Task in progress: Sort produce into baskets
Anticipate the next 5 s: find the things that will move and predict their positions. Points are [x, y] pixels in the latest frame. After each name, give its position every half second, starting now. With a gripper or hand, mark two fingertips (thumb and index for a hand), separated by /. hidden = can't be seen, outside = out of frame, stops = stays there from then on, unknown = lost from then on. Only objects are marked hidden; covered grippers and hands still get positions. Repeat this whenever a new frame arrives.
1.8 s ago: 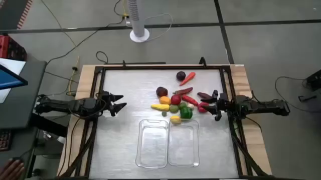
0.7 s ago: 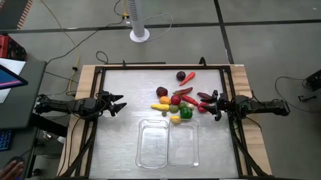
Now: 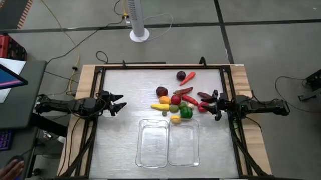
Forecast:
human hand: [15, 161]/[23, 161] [14, 166]/[21, 168] outside outside outside outside outside outside outside outside outside
robot's left gripper: [124, 97]/[127, 104] [124, 97]/[127, 104] [124, 97]/[127, 104] [124, 97]/[127, 104] [124, 97]/[127, 104] [122, 92]/[125, 97] [119, 87]/[120, 88] [119, 88]/[119, 86] [113, 84]/[114, 81] [117, 87]/[117, 84] [129, 85]/[130, 85]
robot's right gripper: [201, 106]/[200, 100] [201, 106]/[200, 100] [201, 106]/[200, 100] [201, 106]/[200, 100] [201, 106]/[200, 100] [201, 106]/[200, 100] [201, 106]/[200, 100] [205, 99]/[204, 94] [207, 93]/[206, 90] [209, 89]/[207, 87] [205, 89]/[205, 88]

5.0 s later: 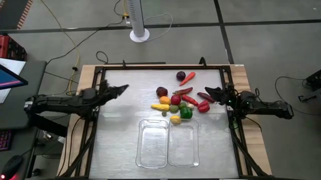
dark red apple: [162, 92] [162, 92] [162, 92] [162, 92] [162, 92] [162, 91] [163, 95] [161, 112] [155, 131] [149, 132] [147, 133]
robot's left gripper: [129, 85]/[130, 85] [153, 85]/[158, 88] [161, 84]/[167, 92] [160, 84]/[163, 94] [160, 85]/[162, 93] [160, 86]/[162, 92] [160, 86]/[162, 92] [159, 110]/[160, 116] [155, 120]/[157, 129] [159, 109]/[162, 119] [165, 92]/[167, 101]
robot's right gripper: [205, 89]/[205, 88] [204, 94]/[204, 91] [203, 101]/[204, 97] [201, 98]/[203, 94] [201, 98]/[202, 94] [201, 98]/[202, 94] [201, 98]/[202, 94] [201, 98]/[202, 95] [201, 102]/[202, 98] stops

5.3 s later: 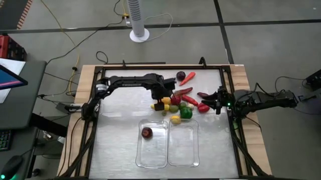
yellow corn cob: [160, 107] [160, 107] [161, 105] [166, 106] [176, 115] [182, 119] [182, 125] [181, 135] stops
robot's left gripper: [159, 97]/[160, 107] [157, 101]/[158, 110] [156, 104]/[157, 108] [160, 102]/[161, 104] [172, 121]/[173, 123] [178, 123]/[178, 126] [178, 120]/[179, 127] [156, 130]/[159, 138] [148, 131]/[150, 139] [150, 142]/[151, 150] [157, 138]/[158, 146]

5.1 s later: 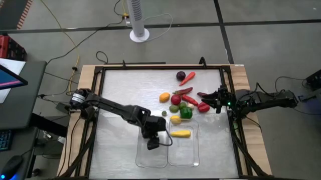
orange mango: [165, 97] [165, 97] [165, 97] [165, 97] [165, 97] [164, 104] [161, 126] [154, 144] [150, 148] stops
robot's left gripper: [158, 135]/[159, 143] [168, 120]/[170, 126] [167, 89]/[171, 95] [164, 92]/[169, 99] [163, 96]/[165, 101] [165, 100]/[167, 105] [158, 126]/[160, 133] [160, 115]/[164, 123] [166, 99]/[170, 105] [171, 92]/[177, 99] [176, 94]/[181, 101]

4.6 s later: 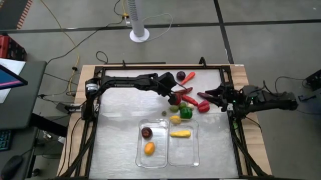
red tomato: [176, 100] [175, 99] [174, 98] [173, 97] [176, 94] [177, 108] [163, 127] [153, 129] [151, 130] [156, 133] [159, 134]
robot's left gripper: [172, 92]/[178, 99] [177, 93]/[182, 100] [171, 94]/[174, 102] [169, 93]/[171, 101] [173, 91]/[175, 97] [178, 101]/[178, 108] [164, 123]/[159, 131] [151, 125]/[148, 133] [148, 123]/[147, 133] [154, 116]/[154, 127] [168, 98]/[170, 105]
robot's right gripper: [205, 97]/[205, 92] [205, 99]/[205, 95] [204, 99]/[204, 94] [199, 101]/[201, 96] [202, 100]/[204, 96] [205, 105]/[208, 99] [200, 105]/[206, 99] [199, 110]/[205, 104] [202, 109]/[206, 102] [202, 109]/[207, 102] [203, 106]/[207, 98]

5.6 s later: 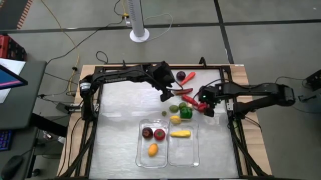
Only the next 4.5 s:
red bell pepper: [204, 107] [204, 109] [194, 103] [188, 116] [187, 130] [182, 134] stops
robot's left gripper: [172, 87]/[174, 95] [163, 87]/[163, 93] [155, 80]/[155, 87] [159, 80]/[158, 87] [158, 86]/[158, 93] [156, 109]/[156, 117] [153, 109]/[155, 117] [152, 109]/[154, 120] [150, 109]/[153, 120] [143, 101]/[146, 112]
robot's right gripper: [203, 111]/[205, 99] [206, 115]/[207, 106] [193, 110]/[197, 102] [184, 122]/[190, 116] [185, 138]/[189, 130] [179, 141]/[183, 133] [178, 140]/[183, 133] [179, 141]/[184, 134] [180, 142]/[186, 135] [179, 139]/[184, 132]

